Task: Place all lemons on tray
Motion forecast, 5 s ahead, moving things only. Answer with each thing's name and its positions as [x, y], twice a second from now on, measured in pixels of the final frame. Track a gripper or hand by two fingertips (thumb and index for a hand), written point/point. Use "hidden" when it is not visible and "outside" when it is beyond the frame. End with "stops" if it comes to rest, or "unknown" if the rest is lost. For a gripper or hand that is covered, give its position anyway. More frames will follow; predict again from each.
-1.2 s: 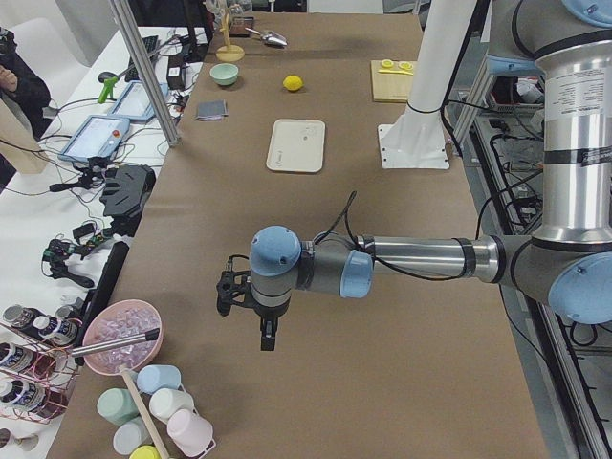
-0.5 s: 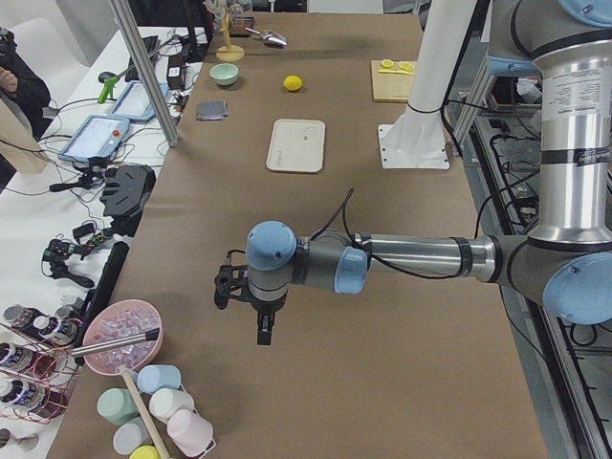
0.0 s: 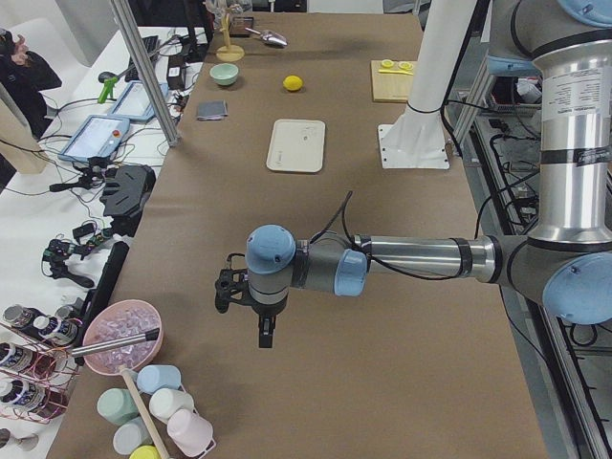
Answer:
yellow lemon: [293, 83] [293, 83] [293, 83] [293, 83] [293, 83] [293, 83] [293, 83] [293, 83] [292, 83] [286, 84] [289, 96]
green lemon: hidden hidden hidden hidden [275, 243] [275, 243] [275, 243] [275, 243] [275, 242] [273, 235] [278, 207]
human hand: [16, 44]/[21, 36] [10, 45]/[10, 37] [5, 46]/[1, 39] [6, 50]/[2, 42] [7, 53]/[2, 45] [7, 54]/[2, 47] [7, 55]/[2, 48] [6, 55]/[2, 49] [5, 55]/[2, 49] [3, 57]/[0, 53] outside
robot's left gripper: [266, 341]/[270, 305] [268, 342]/[271, 306] [264, 330]/[268, 295] [255, 297]/[260, 265] [254, 244]/[257, 218] [263, 244]/[267, 221] [268, 249]/[271, 227] [273, 254]/[276, 232] [276, 256]/[279, 235] [275, 245]/[276, 233] [266, 210]/[268, 198]
robot's right gripper: [299, 10]/[303, 2] [292, 20]/[295, 12] [282, 37]/[286, 28] [283, 56]/[285, 47] [288, 70]/[288, 62] [290, 79]/[290, 70] [292, 84]/[292, 75] [293, 86]/[292, 77] [293, 86]/[292, 80] [286, 87]/[287, 81] [289, 99]/[290, 94]

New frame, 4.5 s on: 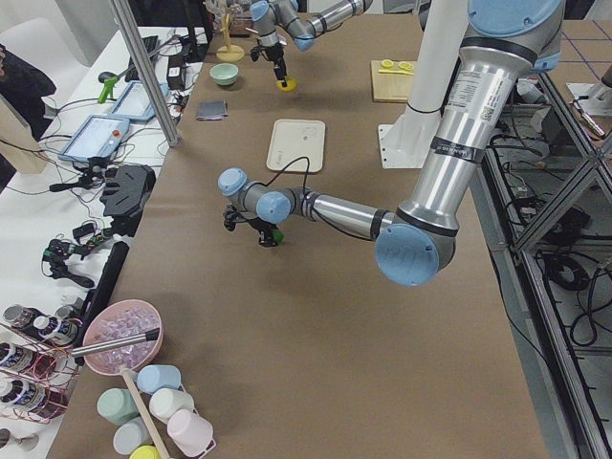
yellow lemon: [286, 83] [289, 95] [292, 108] [295, 120] stops
green lemon: [273, 236] [278, 208] [283, 181] [289, 153] [293, 150] hidden hidden hidden [293, 153] stops
robot's left gripper: [275, 246]/[277, 234] [266, 212]/[268, 200] [281, 171]/[285, 160] [290, 160]/[294, 149] [293, 156]/[297, 145] [289, 162]/[294, 142] [259, 189]/[264, 166] [227, 241]/[239, 218] [232, 314]/[246, 288] [263, 347]/[270, 312] [284, 347]/[286, 312]
robot's right gripper: [286, 87]/[287, 81] [288, 99]/[290, 93] [293, 113]/[293, 107] [293, 122]/[292, 116] [293, 122]/[292, 114] [280, 109]/[281, 102] [278, 88]/[279, 82] [290, 67]/[290, 62] [293, 48]/[293, 42] [292, 32]/[294, 25] [292, 21]/[295, 13]

